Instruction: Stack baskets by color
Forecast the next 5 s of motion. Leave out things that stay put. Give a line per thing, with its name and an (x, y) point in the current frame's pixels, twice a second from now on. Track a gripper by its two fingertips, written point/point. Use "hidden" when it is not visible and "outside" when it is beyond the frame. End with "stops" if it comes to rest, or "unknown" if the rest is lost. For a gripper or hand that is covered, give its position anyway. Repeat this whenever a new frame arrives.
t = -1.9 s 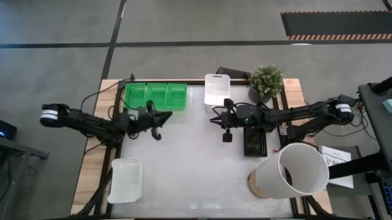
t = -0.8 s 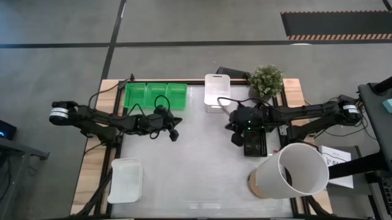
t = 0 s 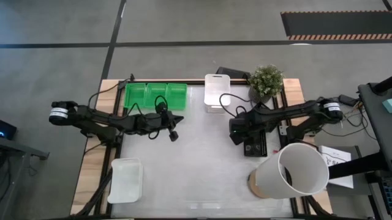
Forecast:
black slotted basket: (255, 141) (253, 139) (250, 138) (249, 136) stops
robot's left gripper: (183, 118)/(183, 118) (183, 118)/(183, 118) (182, 118)/(182, 118) (182, 118)/(182, 118) (183, 118)/(183, 118) (183, 118)/(183, 118) (183, 118)/(183, 118) (183, 118)/(183, 118) (182, 118)/(182, 118) (177, 120)/(177, 120) (186, 137)/(186, 137)
robot's right gripper: (243, 136)/(246, 133) (243, 136)/(245, 134) (242, 136)/(242, 135) (238, 128)/(238, 128) (251, 116)/(251, 116) (254, 116)/(254, 116) (256, 117)/(256, 117) (251, 115)/(253, 113) (234, 116)/(234, 115) (230, 117)/(231, 116) (232, 122)/(232, 121)

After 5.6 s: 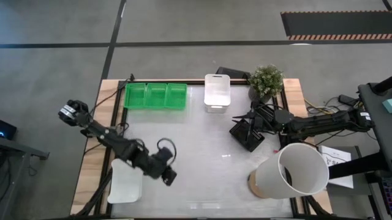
white plastic basket: (126, 180) (126, 180) (126, 180) (126, 180) (126, 178) (134, 168) (159, 142) (194, 106) (209, 88) (212, 86) (214, 87)
robot's left gripper: (175, 175)/(175, 175) (144, 188)/(144, 188) (139, 189)/(141, 190) (135, 187)/(141, 189) (138, 187)/(138, 188) (141, 182)/(141, 182) (166, 154)/(166, 154) (193, 121)/(193, 121) (207, 96)/(207, 96) (214, 97)/(214, 97) (215, 97)/(215, 97)

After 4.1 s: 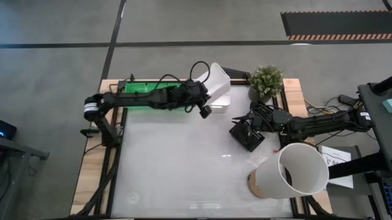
robot's left gripper: (210, 96)/(210, 96) (215, 97)/(215, 97) (215, 97)/(215, 97) (216, 96)/(216, 96) (215, 96)/(216, 96) (215, 94)/(217, 97) (206, 102)/(208, 107) (186, 98)/(188, 103) (179, 107)/(181, 111) (170, 105)/(173, 110) (166, 110)/(168, 115)
robot's right gripper: (231, 121)/(232, 120) (231, 121)/(232, 120) (231, 121)/(232, 120) (232, 121)/(232, 119) (232, 121)/(232, 119) (231, 121)/(232, 119) (229, 117)/(229, 116) (216, 117)/(217, 115) (208, 103)/(208, 102) (209, 91)/(210, 89) (195, 83)/(201, 79)

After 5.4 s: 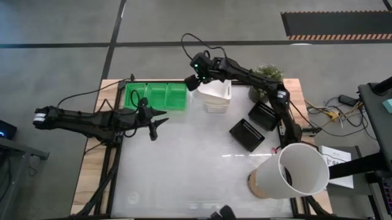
white plastic basket: (213, 87) (214, 87) (215, 85) (217, 81) (214, 78) (213, 76) (218, 77) (223, 79) (224, 82) (223, 85) (224, 85)
robot's right gripper: (193, 81)/(200, 77) (193, 83)/(199, 79) (196, 82)/(197, 81) (200, 80)/(200, 80) (204, 82)/(204, 82) (212, 88)/(212, 88) (220, 89)/(220, 89) (220, 92)/(220, 92) (224, 99)/(224, 99) stops

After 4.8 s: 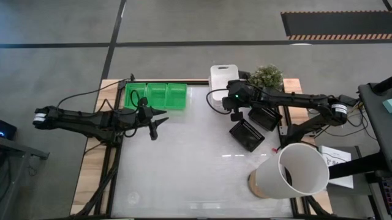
robot's left gripper: (166, 112)/(168, 117) (166, 112)/(168, 117) (166, 112)/(168, 117) (166, 112)/(168, 117) (166, 112)/(168, 117) (166, 112)/(168, 117) (166, 110)/(168, 115) (168, 104)/(171, 108) (180, 111)/(182, 116) (181, 117)/(182, 122) (180, 118)/(181, 122)
robot's right gripper: (224, 101)/(224, 101) (222, 100)/(222, 100) (223, 102)/(223, 102) (223, 103)/(223, 103) (223, 103)/(223, 103) (224, 104)/(224, 100) (219, 106)/(219, 101) (215, 113)/(215, 111) (212, 123)/(212, 122) (211, 134)/(211, 133) (225, 131)/(225, 130)

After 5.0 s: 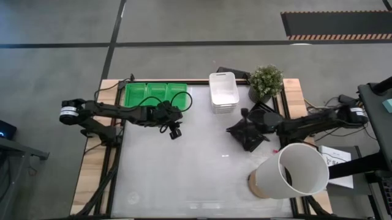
green plastic basket: (176, 97) (176, 97) (176, 97) (176, 97) (176, 97) (176, 97) (177, 96) (157, 88) (156, 92) stops
robot's left gripper: (180, 118)/(181, 122) (180, 116)/(182, 120) (170, 120)/(171, 124) (173, 108)/(173, 117) (180, 102)/(181, 110) (182, 106)/(182, 112) (184, 108)/(184, 108) (165, 101)/(165, 101) (162, 103)/(162, 103) stops
robot's right gripper: (225, 131)/(225, 130) (235, 129)/(235, 128) (234, 129)/(234, 128) (233, 127)/(233, 127) stops

